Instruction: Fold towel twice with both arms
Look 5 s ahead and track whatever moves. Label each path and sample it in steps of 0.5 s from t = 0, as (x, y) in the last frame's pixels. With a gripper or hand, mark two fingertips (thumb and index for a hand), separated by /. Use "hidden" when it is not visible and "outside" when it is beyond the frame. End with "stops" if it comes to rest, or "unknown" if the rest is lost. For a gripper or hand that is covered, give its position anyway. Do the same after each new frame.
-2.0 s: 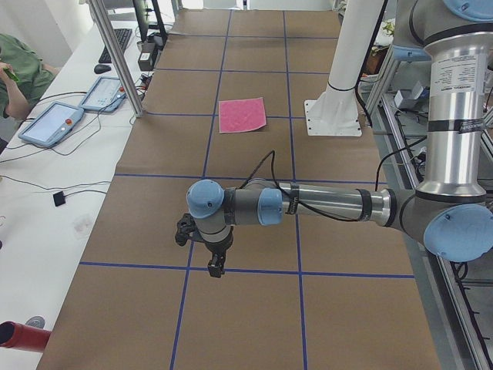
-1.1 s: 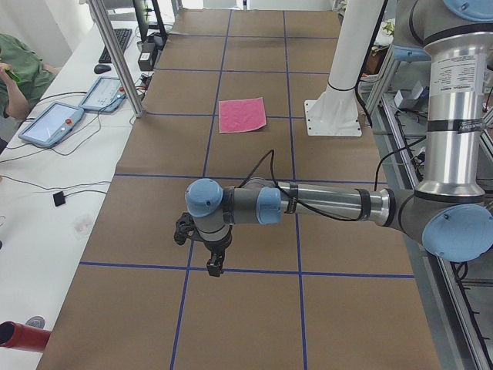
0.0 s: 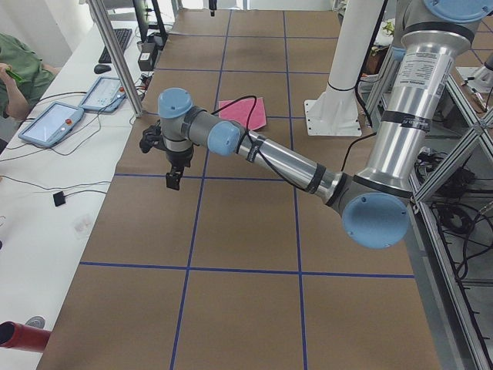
robot's left gripper: (177, 190)/(187, 169) (203, 155)/(210, 137) (233, 140)/(232, 122) (258, 128)/(254, 112) (268, 126)/(263, 111) (267, 128)/(262, 115) (266, 128)/(263, 117) (265, 125)/(264, 121) stops
robot's right gripper: (215, 16)/(217, 10) (215, 37)/(217, 32) (225, 58)/(228, 55) (235, 72)/(238, 70) (242, 78)/(243, 75) (244, 79)/(245, 76) (245, 79)/(246, 77) (247, 82)/(248, 79) (250, 85)/(251, 81) (257, 94)/(258, 90) (260, 98)/(261, 93)

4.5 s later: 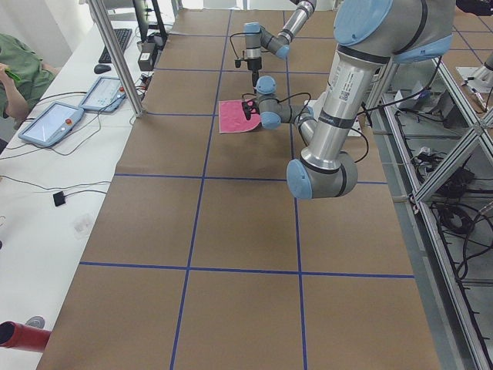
robot's right gripper: (257, 93)/(258, 89) (260, 98)/(261, 93) (261, 98)/(261, 95) (261, 100)/(262, 96) (262, 100)/(262, 97) (262, 100)/(262, 97) (262, 100)/(262, 97) (262, 100)/(262, 98) (262, 99)/(262, 99) (262, 98)/(262, 98) (263, 95)/(263, 95)

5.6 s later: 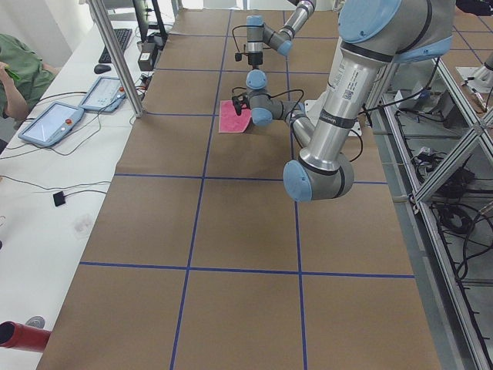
pink and grey towel: (239, 113) (236, 112) (235, 111) (233, 112) (232, 112) (231, 113) (230, 114) stops
robot's left gripper: (255, 116)/(255, 116) (248, 115)/(248, 114) (245, 117)/(245, 117) (240, 118)/(240, 118) (235, 118)/(235, 118) (233, 120)/(233, 120) (230, 121)/(230, 121) (229, 123)/(229, 123) (229, 125)/(229, 125) (229, 126)/(227, 122) (230, 129)/(224, 114)
robot's right gripper: (256, 90)/(256, 90) (248, 88)/(248, 88) (239, 87)/(239, 87) (235, 88)/(235, 88) (233, 89)/(233, 89) (230, 90)/(230, 90) (228, 92)/(228, 92) (228, 93)/(228, 93) (227, 93)/(227, 93) (227, 94)/(227, 93) (223, 92)/(227, 89)

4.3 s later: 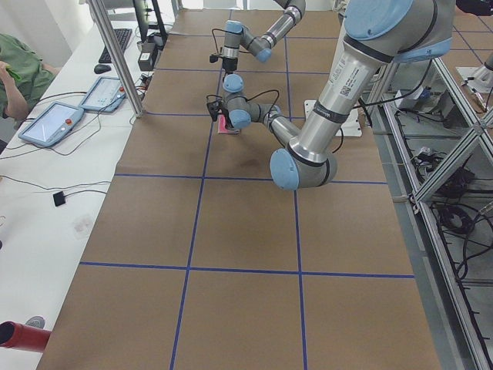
robot's left gripper: (229, 125)/(228, 124) (230, 129)/(225, 116) (227, 125)/(221, 110) (215, 121)/(208, 105) (204, 127)/(199, 110) (205, 132)/(199, 115) stops
robot's right gripper: (227, 94)/(227, 93) (225, 93)/(227, 91) (221, 89)/(226, 85) (225, 88)/(231, 84) (232, 96)/(238, 90) (233, 98)/(239, 92) (233, 99)/(238, 94) stops

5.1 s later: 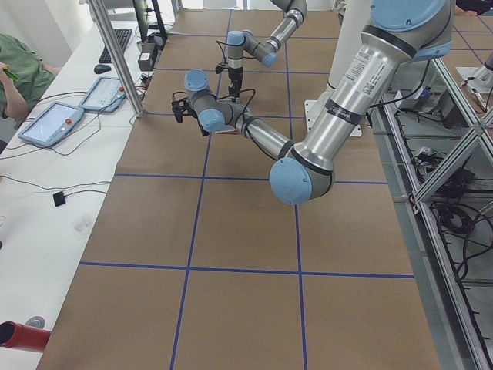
pink and grey towel: (228, 116) (230, 116) (232, 116) (240, 118) (248, 121) (256, 123) stops
grabber stick with green handle: (5, 70) (4, 71) (3, 71) (3, 61) (3, 49) (5, 38) (25, 33) (46, 27) (60, 35) (66, 41) (68, 46)
hand on the left: (5, 64)/(8, 69) (4, 64)/(7, 69) (2, 65)/(6, 69) (5, 62)/(10, 68) (8, 60)/(14, 66) (12, 57)/(19, 65) (23, 60)/(30, 68) (34, 62)/(42, 72) (37, 65)/(45, 75) (39, 69)/(47, 78) (41, 75)/(48, 80)
hand on the right: outside outside outside outside outside outside outside (42, 60)/(54, 62) (43, 62)/(56, 65) (45, 65)/(57, 69) (46, 70)/(57, 73)
robot's left gripper: (205, 134)/(200, 117) (204, 134)/(199, 117) (202, 135)/(197, 117) (201, 136)/(196, 118) (201, 139)/(196, 121) (202, 142)/(197, 125) (201, 143)/(197, 125) (205, 138)/(199, 121) (231, 129)/(222, 113) (265, 131)/(256, 116) (284, 135)/(276, 121)
robot's right gripper: (235, 101)/(238, 98) (237, 100)/(237, 100) (244, 98)/(244, 98) (259, 103)/(259, 103) (272, 112)/(272, 112) (272, 119)/(272, 119) (267, 118)/(269, 115) (244, 96)/(250, 93) (227, 70)/(232, 68) (223, 68)/(228, 65) (223, 69)/(229, 66)

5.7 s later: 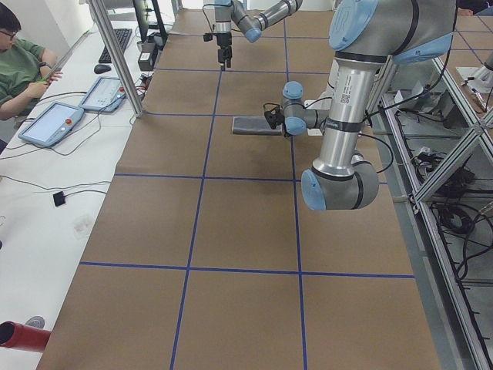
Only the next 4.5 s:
hand on the left: (43, 82)/(49, 84) (43, 82)/(49, 84) (42, 81)/(48, 84) (35, 72)/(41, 78) (38, 63)/(43, 70) (40, 64)/(47, 70) (43, 65)/(51, 70) stops
robot's left gripper: (287, 135)/(280, 124) (284, 135)/(278, 125) (283, 135)/(278, 126) (283, 133)/(278, 125) (282, 133)/(278, 125) (282, 134)/(278, 126) (283, 134)/(278, 126) (283, 133)/(279, 127) (281, 128)/(281, 128) (278, 114)/(278, 114)

